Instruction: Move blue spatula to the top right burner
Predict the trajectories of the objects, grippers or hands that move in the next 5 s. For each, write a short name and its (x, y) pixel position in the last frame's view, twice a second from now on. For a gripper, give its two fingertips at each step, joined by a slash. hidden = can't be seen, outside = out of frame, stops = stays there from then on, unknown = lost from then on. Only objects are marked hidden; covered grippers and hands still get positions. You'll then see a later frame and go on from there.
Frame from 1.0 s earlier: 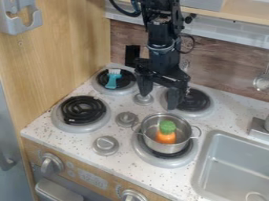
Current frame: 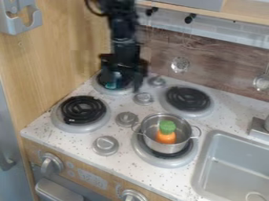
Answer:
blue spatula with white bristles: (113, 78) (113, 78) (113, 78) (113, 78) (112, 78) (121, 81) (138, 84) (152, 87) (154, 88) (157, 89) (154, 83)
small steel pot: (166, 133) (166, 133) (166, 133) (166, 133) (166, 133) (166, 133) (166, 133) (167, 132) (174, 129) (181, 126) (182, 126)
orange toy carrot with green top: (166, 133) (166, 133) (166, 133) (166, 133) (166, 133) (166, 133) (166, 133) (167, 132) (173, 129) (179, 125) (180, 125)
black robot gripper: (105, 85)/(136, 92) (96, 85)/(123, 88) (92, 90)/(116, 91) (94, 89)/(117, 90) (96, 87)/(117, 88) (109, 90)/(127, 92) (127, 95)/(144, 97) (142, 99)/(159, 102) (144, 100)/(161, 103) (146, 102)/(164, 105) (143, 96)/(161, 99)

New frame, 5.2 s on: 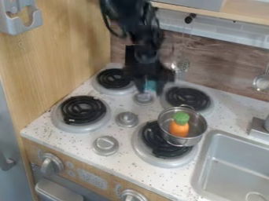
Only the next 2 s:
blue spatula with white bristles: (152, 80) (160, 84) (168, 89) (173, 92) (175, 92)
black robot gripper: (141, 93)/(159, 96) (150, 96)/(166, 98) (156, 100)/(172, 102) (154, 100)/(173, 103) (143, 89)/(169, 94)

